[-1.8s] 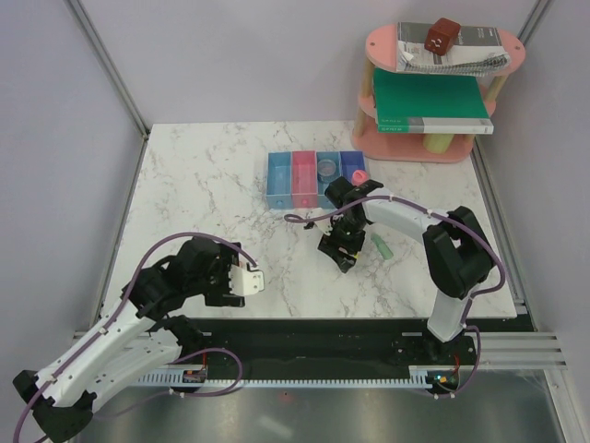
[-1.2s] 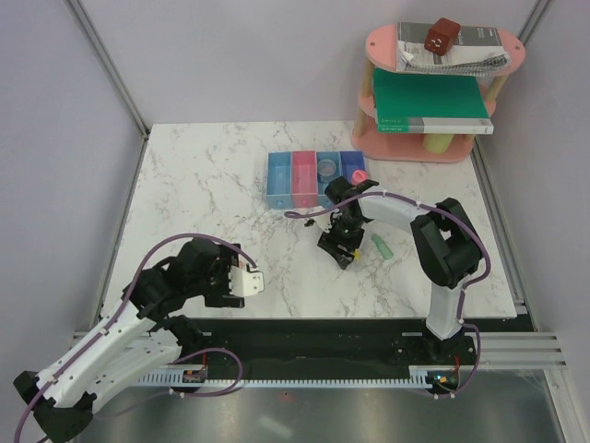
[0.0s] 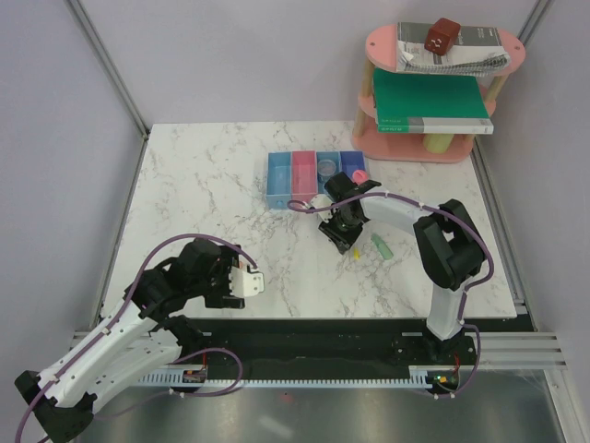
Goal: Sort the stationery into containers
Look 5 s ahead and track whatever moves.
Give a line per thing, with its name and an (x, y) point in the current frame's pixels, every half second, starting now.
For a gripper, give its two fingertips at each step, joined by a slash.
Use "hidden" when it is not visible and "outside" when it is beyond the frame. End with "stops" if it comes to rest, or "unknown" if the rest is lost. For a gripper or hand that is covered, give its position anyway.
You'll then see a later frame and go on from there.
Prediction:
robot's right gripper: (342, 251)/(346, 245) (338, 242)/(343, 235) (324, 196)/(328, 188) (332, 185)/(337, 177) (333, 187)/(338, 180) (331, 189)/(336, 182) (330, 190)/(336, 182) (330, 190)/(336, 181) (330, 190)/(336, 181) (332, 187)/(338, 179) (333, 182)/(339, 172)

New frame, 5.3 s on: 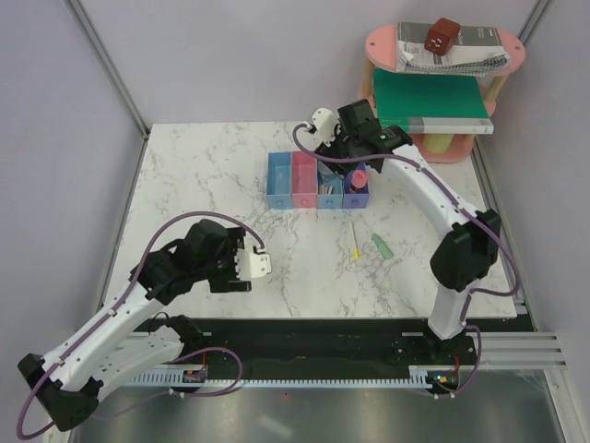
green highlighter: (382, 246) (382, 246) (382, 246) (382, 246) (383, 247) (364, 202) (325, 173) (305, 157) hidden hidden hidden
robot's left gripper: (231, 240)/(235, 275) (230, 241)/(237, 274) (221, 254)/(232, 285) (219, 249)/(236, 275) (222, 250)/(242, 274) (225, 249)/(247, 269) (228, 250)/(251, 268) (230, 254)/(253, 267) (230, 262)/(254, 272) (230, 264)/(254, 274) (226, 269)/(251, 278)
robot's right gripper: (333, 171)/(346, 153) (363, 242)/(379, 217) (372, 251)/(389, 230) (378, 253)/(390, 240) (381, 250)/(386, 245) (366, 204)/(371, 197) (324, 175)/(328, 169) (307, 162)/(312, 157) (300, 160)/(305, 154) (299, 167)/(303, 161) (299, 175)/(307, 166)

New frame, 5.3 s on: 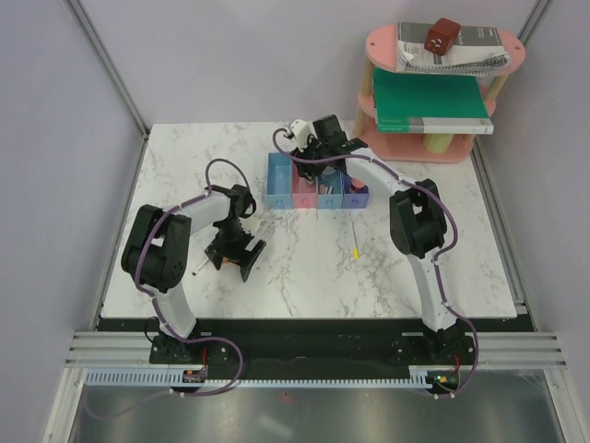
orange highlighter: (230, 261) (229, 255) (229, 253) (231, 253) (234, 252) (237, 248) (241, 246) (244, 247) (264, 216) (298, 176) (306, 176)
robot's left gripper: (220, 269)/(245, 280) (215, 257)/(239, 271) (217, 253)/(241, 268) (221, 252)/(245, 267) (224, 249)/(247, 264) (229, 243)/(252, 257) (241, 241)/(253, 248) (248, 245)/(249, 245) (265, 225)/(266, 226) (303, 164)/(304, 165) (312, 173)/(314, 174)
robot's right gripper: (300, 174)/(308, 164) (301, 161)/(310, 149) (303, 161)/(312, 149) (302, 165)/(315, 148) (306, 172)/(322, 148) (325, 199)/(341, 174) (330, 201)/(346, 176) (337, 197)/(355, 172) (351, 213)/(370, 188) (370, 214)/(391, 191) (364, 235)/(382, 214)

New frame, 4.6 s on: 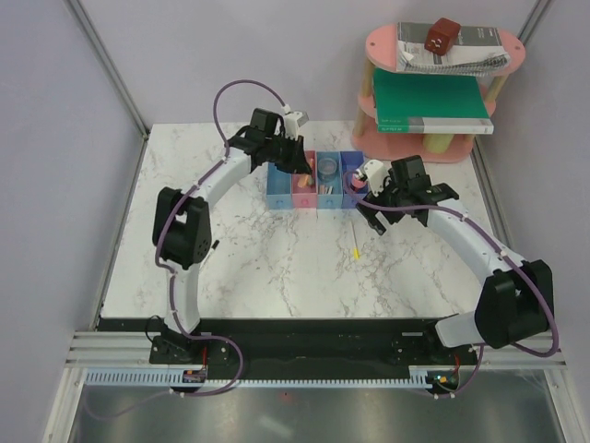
orange highlighter: (306, 174) (307, 177) (305, 182) (302, 186) stops
white pen with yellow cap: (354, 240) (354, 240) (354, 240) (354, 240) (354, 241) (349, 240) (335, 217) (319, 183) (296, 166) (278, 162) (279, 178)
white pen with black cap: (206, 258) hidden hidden hidden (206, 258) (206, 258) (206, 258) (206, 258) (215, 239) (225, 212) (228, 186)
robot's left gripper: (309, 171)/(311, 171) (312, 171)/(314, 171) (308, 174)/(315, 176) (305, 171)/(319, 174) (263, 173)/(286, 189) (206, 247)/(227, 267) (194, 251)/(216, 269) (203, 263)/(206, 266) (208, 261)/(208, 261) (225, 213)/(225, 213) (228, 194)/(228, 194)
robot's right gripper: (371, 225)/(390, 202) (359, 238)/(376, 218) (347, 255)/(364, 237) (342, 253)/(356, 236) (347, 241)/(349, 238) (350, 249)/(351, 247) (333, 218)/(335, 215) (319, 179)/(320, 176) (289, 164)/(291, 162) (276, 165)/(278, 164) (273, 174)/(281, 170)

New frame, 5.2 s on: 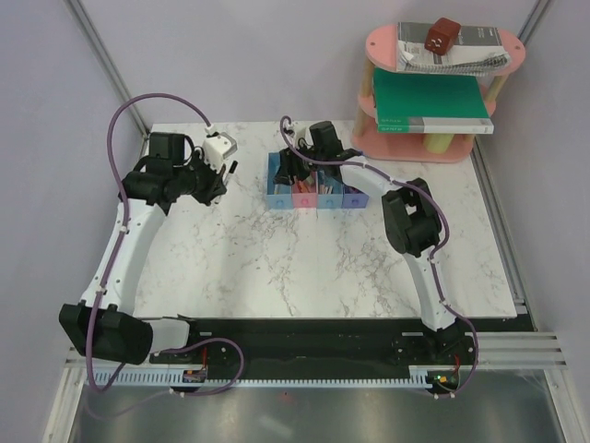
white pen with black cap: (226, 184) (227, 198) (255, 217) (280, 213) (276, 210) (277, 206) (283, 190) (281, 171) (277, 161) (282, 172) (287, 181)
robot's left gripper: (224, 189)/(224, 189) (224, 197)/(224, 197) (252, 210)/(252, 210) (279, 205)/(279, 205) (273, 198)/(273, 198) (260, 200)/(262, 212) (236, 187)/(250, 216) (241, 233)/(255, 261) (247, 233)/(262, 257) (242, 229)/(259, 254) (221, 210)/(244, 228)
robot's right gripper: (274, 182)/(284, 174) (296, 214)/(299, 201) (290, 223)/(289, 219) (279, 226)/(275, 226) (278, 226)/(277, 226) (279, 227)/(279, 227) (287, 211)/(288, 210) (282, 177)/(284, 175) (275, 176)/(278, 175) (265, 177)/(284, 165) (287, 168)/(306, 147)

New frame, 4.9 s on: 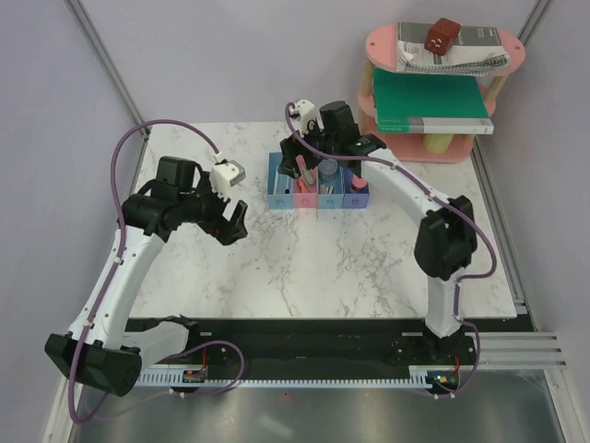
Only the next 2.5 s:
robot's left gripper: (224, 213)/(246, 233) (216, 212)/(242, 226) (213, 230)/(238, 246) (207, 224)/(234, 240) stops
robot's right gripper: (280, 170)/(298, 152) (359, 216)/(382, 190) (388, 226)/(417, 206) stops

